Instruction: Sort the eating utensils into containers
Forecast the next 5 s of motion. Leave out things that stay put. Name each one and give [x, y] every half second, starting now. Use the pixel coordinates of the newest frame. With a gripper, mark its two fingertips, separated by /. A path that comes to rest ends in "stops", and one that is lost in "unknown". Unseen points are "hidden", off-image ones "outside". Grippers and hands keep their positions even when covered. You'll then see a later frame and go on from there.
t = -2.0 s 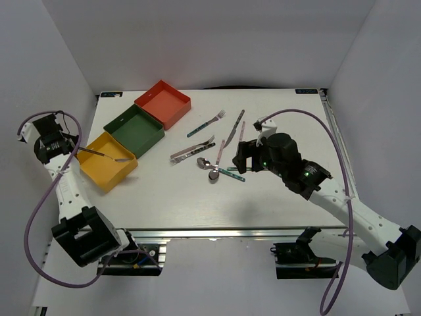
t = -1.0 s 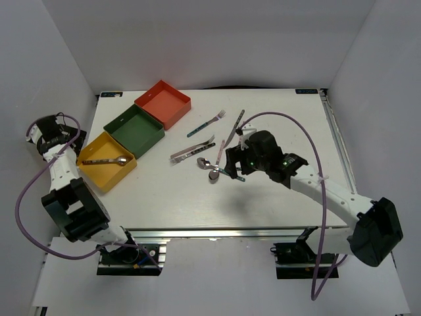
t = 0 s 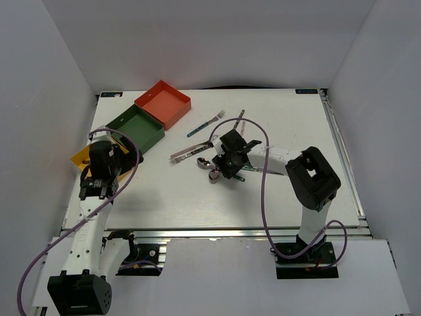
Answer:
green-handled spoon: [219, 169] [220, 163] [205, 158] [193, 154] [134, 147] [104, 155] [113, 152] [114, 152] [114, 152] [112, 154] [111, 155]
robot's left gripper: [121, 162]/[140, 152] [127, 159]/[145, 150] [182, 158]/[197, 152] [198, 148]/[198, 148] [119, 138]/[119, 138] [91, 150]/[91, 150] [94, 158]/[100, 144] [94, 151]/[101, 135] [119, 159]/[119, 159] [122, 163]/[124, 159] [116, 169]/[120, 163]
robot's right gripper: [225, 175]/[231, 169] [224, 172]/[225, 171] [202, 163]/[203, 162] [193, 164]/[198, 161] [213, 159]/[228, 153] [222, 165]/[238, 159] [221, 170]/[236, 164] [217, 175]/[232, 169] [212, 173]/[227, 167] stops

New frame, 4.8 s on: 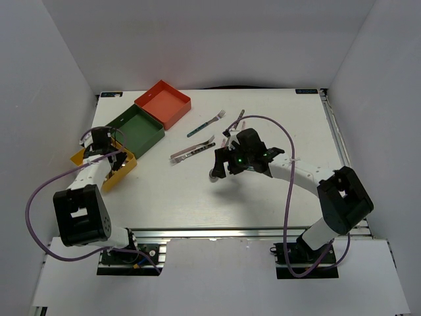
pink-handled spoon: [217, 163] [217, 163] [218, 163] [212, 167] [195, 176] [158, 169] [120, 159] [110, 159] [108, 160] [107, 163] hidden
robot's left gripper: [121, 163]/[124, 160] [110, 170]/[121, 156] [97, 159]/[115, 144] [105, 159]/[123, 146] [165, 155]/[179, 147] [180, 150]/[180, 150] [102, 149]/[102, 148] [81, 154]/[81, 153] [76, 154]/[78, 144] [80, 148]/[88, 128] [116, 155]/[133, 143]
robot's right gripper: [212, 174]/[227, 168] [213, 173]/[228, 167] [212, 156]/[230, 154] [217, 158]/[218, 158] [202, 167]/[203, 167] [185, 173]/[186, 173] [194, 170]/[210, 163] [209, 172]/[226, 165] [209, 173]/[226, 166] [219, 167]/[237, 160] [237, 176]/[251, 166]

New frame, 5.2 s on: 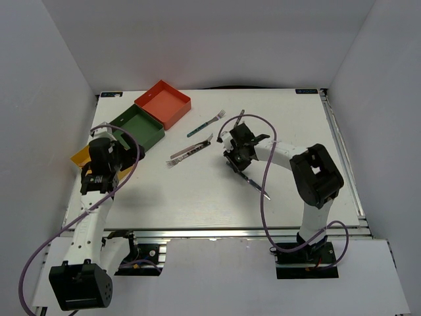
green-handled knife: [249, 180] [217, 188] [204, 186] [180, 163] [137, 116] [134, 118] [130, 118] [132, 126] [133, 129] [135, 130] [136, 132]
robot's left gripper: [125, 158]/[143, 148] [171, 163]/[184, 156] [188, 157]/[190, 155] [170, 132]/[171, 131] [127, 88]/[129, 87] [128, 90]/[129, 90] [127, 83]/[128, 83] [130, 96]/[131, 96] [128, 103]/[129, 103] [126, 102]/[133, 101] [118, 103]/[138, 98]
robot's right gripper: [235, 171]/[236, 170] [205, 174]/[205, 174] [190, 170]/[191, 169] [191, 162]/[207, 154] [229, 156]/[248, 149] [225, 169]/[242, 162] [222, 171]/[239, 164] [221, 172]/[237, 165] [218, 171]/[235, 164] [217, 171]/[233, 164] [217, 162]/[235, 157]

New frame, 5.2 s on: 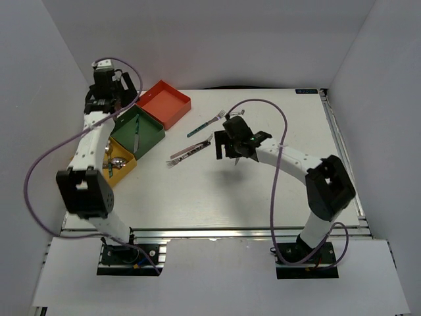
pink-handled knife: [240, 143] [240, 143] [242, 143] [228, 162] [207, 161] [191, 152] [139, 125] [139, 129] stops
dark-handled knife: [234, 129] [234, 129] [234, 129] [234, 129] [234, 129] [234, 129] [234, 129] [234, 129] [234, 129] [234, 129] [242, 135]
robot's left gripper: [113, 103]/[133, 95] [112, 150]/[133, 141] [116, 148]/[137, 139] [190, 142]/[206, 138] [209, 140]/[210, 140] [134, 86]/[135, 86] [133, 89]/[135, 89] [126, 99]/[140, 100] [103, 99]/[126, 92] [114, 140]/[137, 133] [123, 140]/[145, 135]
robot's right gripper: [219, 154]/[238, 151] [241, 134]/[254, 136] [244, 136]/[245, 136] [229, 160]/[229, 160] [207, 154]/[207, 154] [225, 146]/[241, 147] [229, 152]/[245, 152] [231, 158]/[247, 157] [231, 143]/[249, 145] [228, 120]/[244, 122] [249, 125]/[249, 125]

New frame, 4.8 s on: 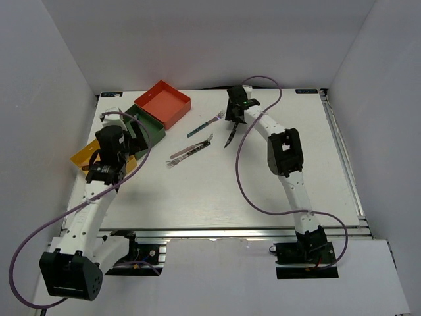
dark-handled knife: [234, 129] [245, 144] [231, 171] [219, 176] [151, 131] [139, 123] [136, 128] [135, 131] hidden [135, 133] [135, 133]
robot's left gripper: [119, 142]/[141, 136] [136, 138]/[156, 133] [197, 153]/[209, 148] [207, 149]/[208, 148] [141, 90]/[141, 90] [133, 96]/[133, 96] [128, 99]/[128, 99] [118, 106]/[137, 104] [164, 103]/[183, 105] [197, 133]/[207, 139] [197, 122]/[209, 129]
robot's right gripper: [232, 120]/[244, 122] [251, 134]/[251, 134] [223, 156]/[223, 156] [206, 158]/[207, 157] [222, 148]/[239, 145] [233, 159]/[251, 156] [232, 161]/[249, 157] [232, 161]/[249, 157] [234, 165]/[251, 162] [238, 171]/[255, 168] [237, 176]/[254, 173]

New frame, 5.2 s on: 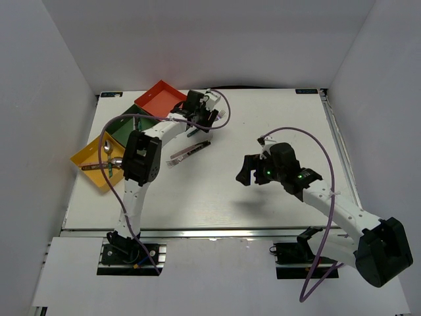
green-handled fork: [207, 124] [201, 116] [194, 108] [179, 98] [166, 100] [164, 108] stops
robot's left gripper: [199, 120]/[210, 127] [198, 123]/[200, 124] [195, 115]/[197, 116] [154, 85]/[156, 84] [159, 98]/[167, 95] [162, 105]/[177, 103] [201, 144]/[205, 147] [193, 145]/[198, 149] [190, 144]/[195, 148] [192, 145]/[195, 148] [193, 142]/[194, 143]

